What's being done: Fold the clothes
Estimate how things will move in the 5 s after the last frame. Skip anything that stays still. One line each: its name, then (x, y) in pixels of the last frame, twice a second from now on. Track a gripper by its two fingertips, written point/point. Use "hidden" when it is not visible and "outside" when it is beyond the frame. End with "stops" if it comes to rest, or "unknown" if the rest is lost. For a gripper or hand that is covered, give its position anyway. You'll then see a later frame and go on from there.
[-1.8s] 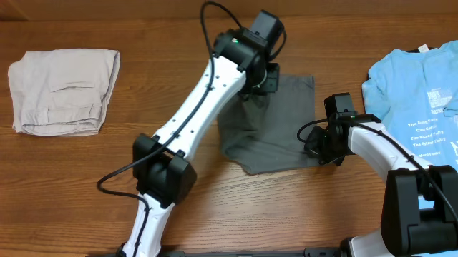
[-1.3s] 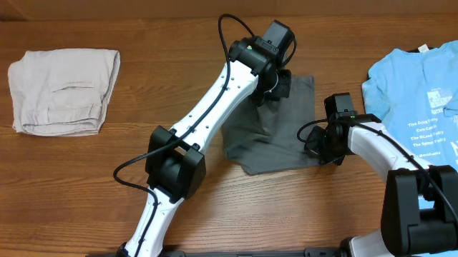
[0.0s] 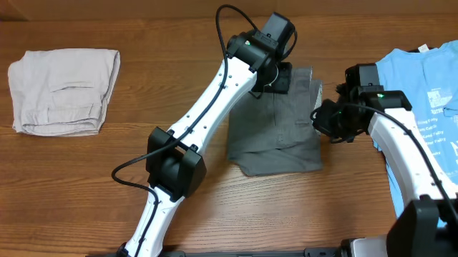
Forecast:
gray shorts: (276, 120) (276, 120) (276, 120) (276, 120) (275, 120) (266, 117) (228, 107) (218, 107) stops
robot's left gripper: (269, 86)/(285, 87) (257, 113)/(269, 113) (258, 121)/(259, 121) (262, 131)/(262, 131) (259, 145)/(259, 145) (234, 151)/(234, 151) (171, 103)/(177, 102) (191, 94)/(203, 93) (204, 132)/(217, 134) (212, 126)/(224, 129) (210, 134)/(221, 138)
robot's right gripper: (315, 127)/(315, 127) (302, 146)/(302, 146) (301, 157)/(301, 157) (320, 120)/(349, 137) (323, 118)/(352, 136) stops

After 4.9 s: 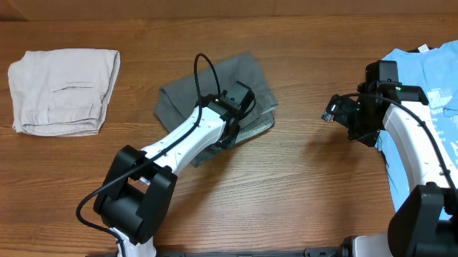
gray shorts: (216, 107) (216, 107) (216, 107) (216, 107) (216, 107) (215, 108) (211, 113) (206, 118) (204, 120) stops
robot's left gripper: (208, 134)/(219, 138) (211, 135)/(223, 141) (211, 136)/(223, 142) (211, 136)/(220, 142) (213, 133)/(221, 139) (211, 137)/(212, 138) (203, 142)/(203, 142) (195, 146)/(196, 146) (179, 155)/(194, 160) (236, 100)/(236, 100) (252, 132)/(252, 132)

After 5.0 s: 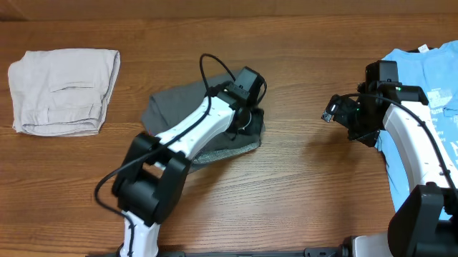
gray shorts: (204, 121) (205, 122) (205, 122) (205, 122) (205, 122) (207, 117) (210, 107) (213, 98) (213, 97) (213, 97) (208, 96)
robot's left gripper: (252, 129)/(252, 129) (253, 137)/(253, 137) (229, 135)/(229, 135) (197, 168)/(197, 168) (197, 159)/(197, 159) (189, 164)/(190, 163) (187, 163)/(188, 163) (170, 119)/(177, 119) (173, 102)/(184, 101) (243, 113)/(244, 113) (232, 142)/(232, 142)

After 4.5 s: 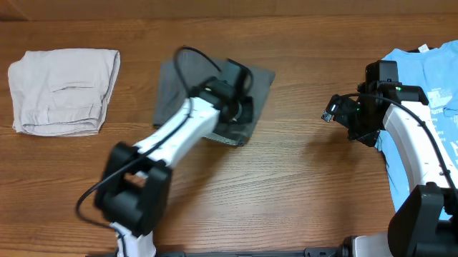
gray shorts: (213, 97) (207, 96) (202, 96) (197, 95) (197, 95) (197, 95) (197, 95) (197, 95) (196, 94) (195, 93) (185, 83)
robot's left gripper: (245, 115)/(246, 115) (229, 143)/(229, 143) (187, 126)/(187, 126) (166, 123)/(198, 114) (170, 143)/(196, 132) (168, 147)/(195, 133) (164, 137)/(192, 121) (168, 138)/(193, 123) (175, 134)/(187, 127) (182, 129)/(183, 129) (168, 91)/(169, 91)

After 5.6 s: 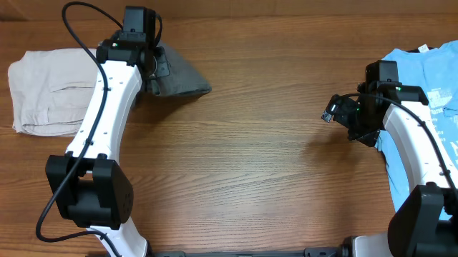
gray shorts: (163, 71) (143, 53) (80, 47) (15, 61) (29, 61) (40, 66) (41, 67) (47, 66) (61, 66) stops
robot's left gripper: (149, 70)/(151, 69) (126, 47)/(128, 47) (41, 29)/(42, 28) outside outside (16, 51)/(18, 50) (25, 52)/(26, 51) (20, 31)/(20, 30) (66, 47)/(67, 46) (79, 67)/(80, 64) (63, 76)/(68, 67)

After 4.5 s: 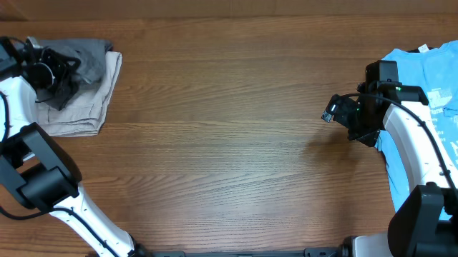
gray shorts: (63, 69) (62, 69) (61, 69) (61, 69) (61, 69) (60, 69) (59, 69) (59, 69) (59, 69) (58, 75) (58, 77)
robot's left gripper: (79, 67)/(80, 64) (63, 76)/(68, 67) (47, 103)/(53, 95) (48, 115)/(58, 107) (48, 115)/(63, 105) (49, 112)/(64, 102) (55, 109)/(67, 102) (58, 109)/(67, 103) (58, 105)/(59, 105) (25, 114)/(26, 113) outside/(16, 130)

